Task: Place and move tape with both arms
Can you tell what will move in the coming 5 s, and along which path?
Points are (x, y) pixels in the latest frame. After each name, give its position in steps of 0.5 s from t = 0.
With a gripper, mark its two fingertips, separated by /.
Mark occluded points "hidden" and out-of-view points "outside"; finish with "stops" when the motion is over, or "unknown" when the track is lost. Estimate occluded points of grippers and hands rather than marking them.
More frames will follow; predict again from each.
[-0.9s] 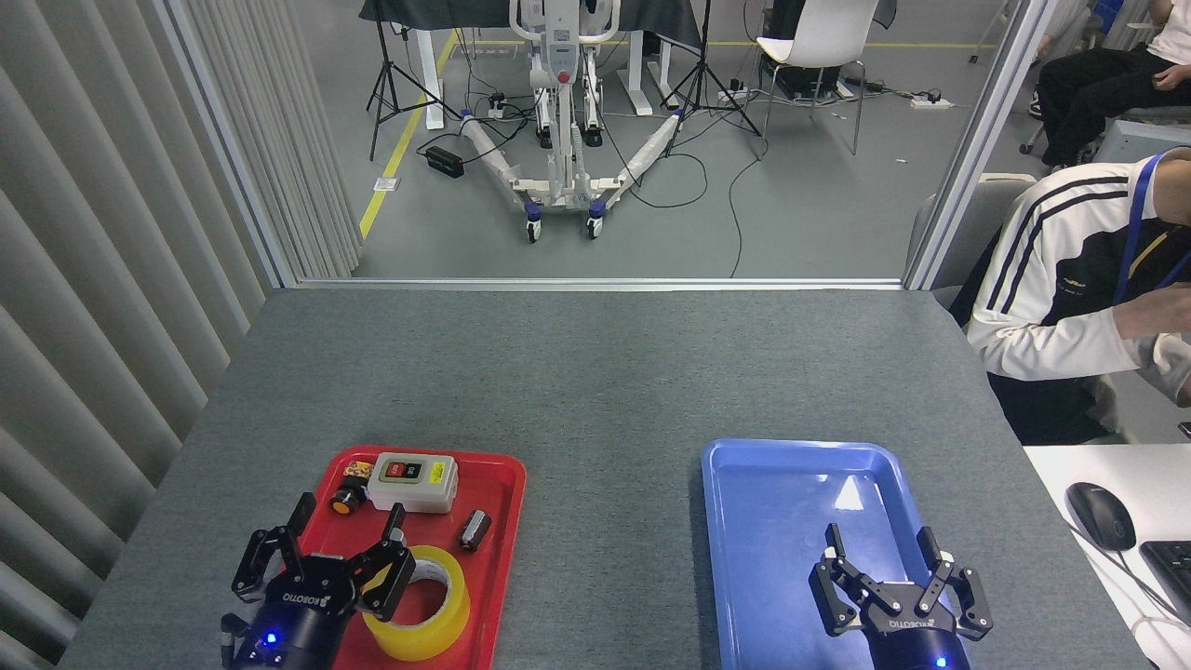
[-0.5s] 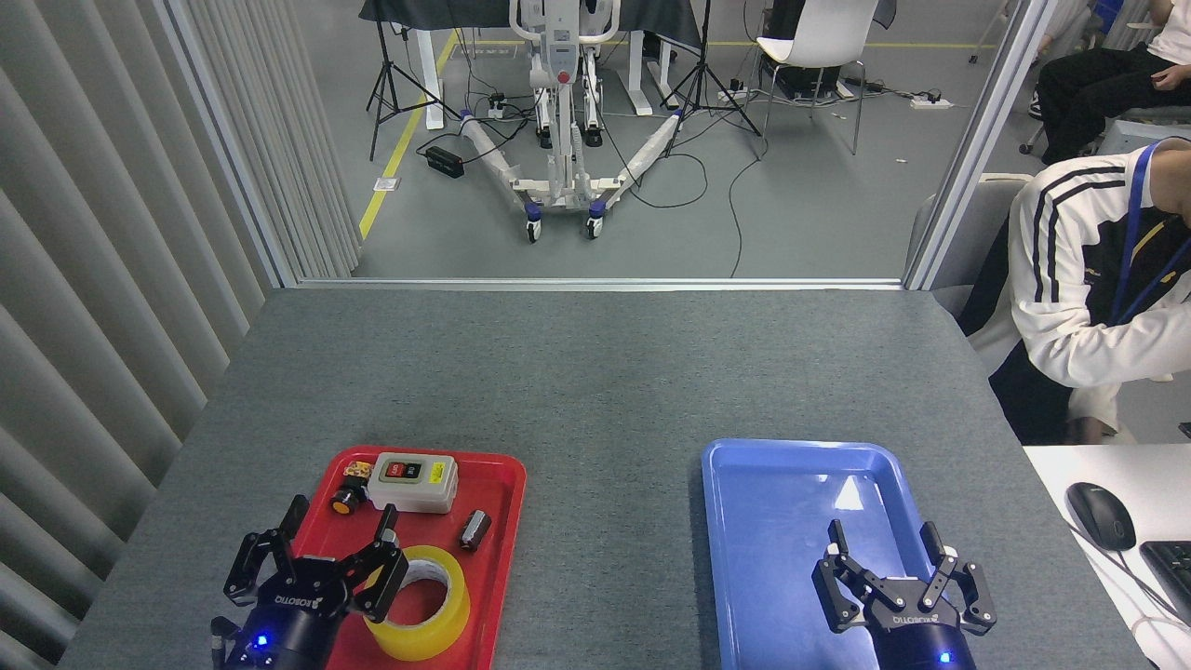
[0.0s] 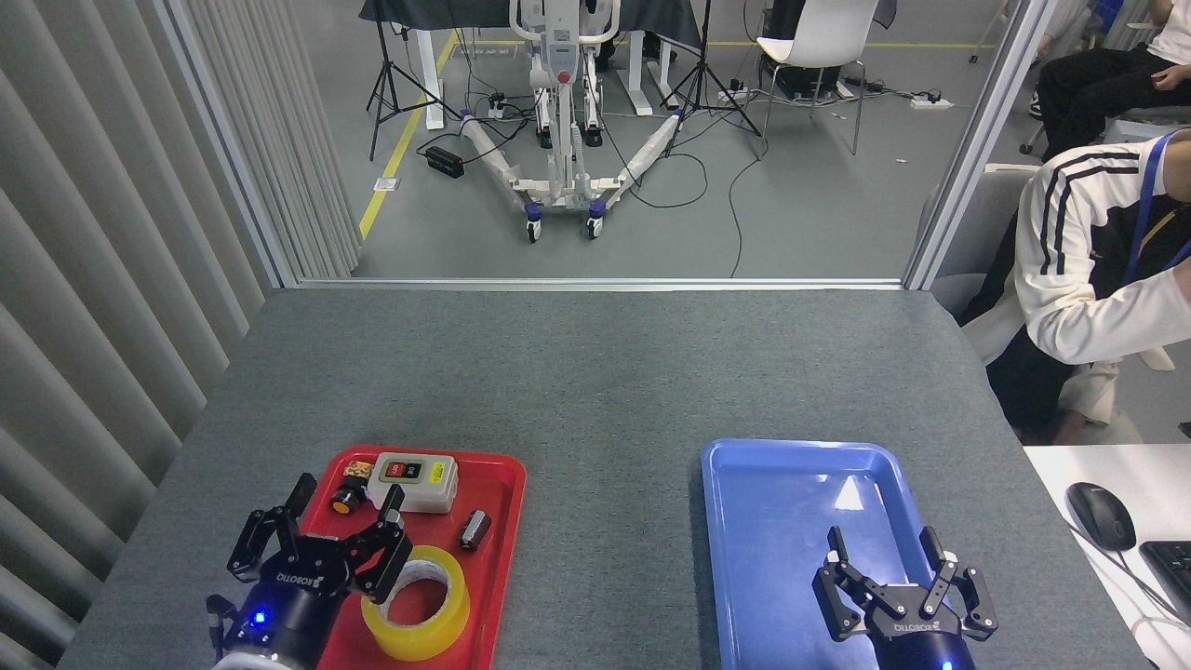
yellow tape roll: (415, 603) (415, 603) (415, 603) (415, 603) (415, 605) (442, 597) (561, 517) (665, 548) (677, 567) (750, 529) (869, 547)
robot's left gripper: (319, 473)/(399, 484) (375, 476)/(446, 498) (374, 536)/(441, 557) (357, 538)/(419, 565) (363, 566)/(386, 583) (411, 578)/(411, 578) (547, 493)/(547, 493) (649, 527)/(649, 527) (663, 539)/(663, 539) (623, 493)/(641, 517) (460, 439)/(499, 465)
robot's right gripper: (918, 531)/(833, 532) (924, 531)/(839, 533) (927, 530)/(841, 532) (924, 529)/(839, 533) (924, 532)/(839, 535) (924, 535)/(839, 538) (884, 526)/(804, 542) (723, 556)/(677, 635) (635, 621)/(635, 621) (710, 544)/(710, 544) (823, 563)/(817, 564)

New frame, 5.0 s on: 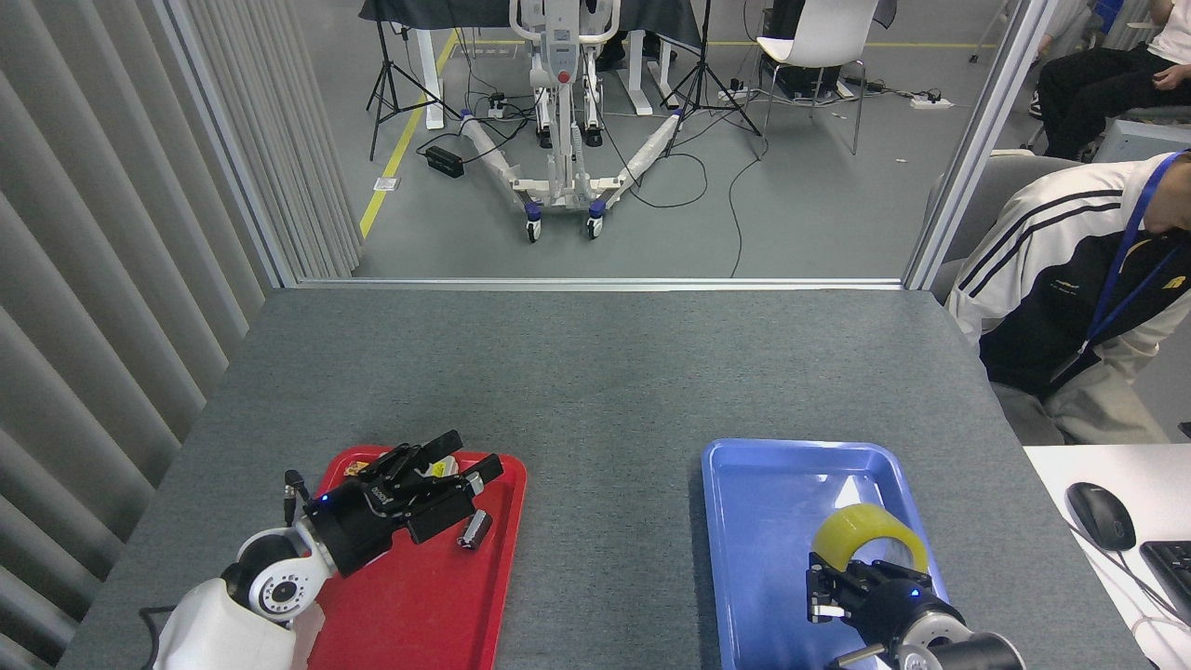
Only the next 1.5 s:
robot's left gripper: (463, 439)/(500, 464) (401, 477)/(473, 486) (378, 460)/(451, 463) (378, 448)/(450, 455)
robot's right gripper: (822, 561)/(818, 562) (880, 566)/(811, 554) (924, 467)/(845, 473) (928, 497)/(845, 500)

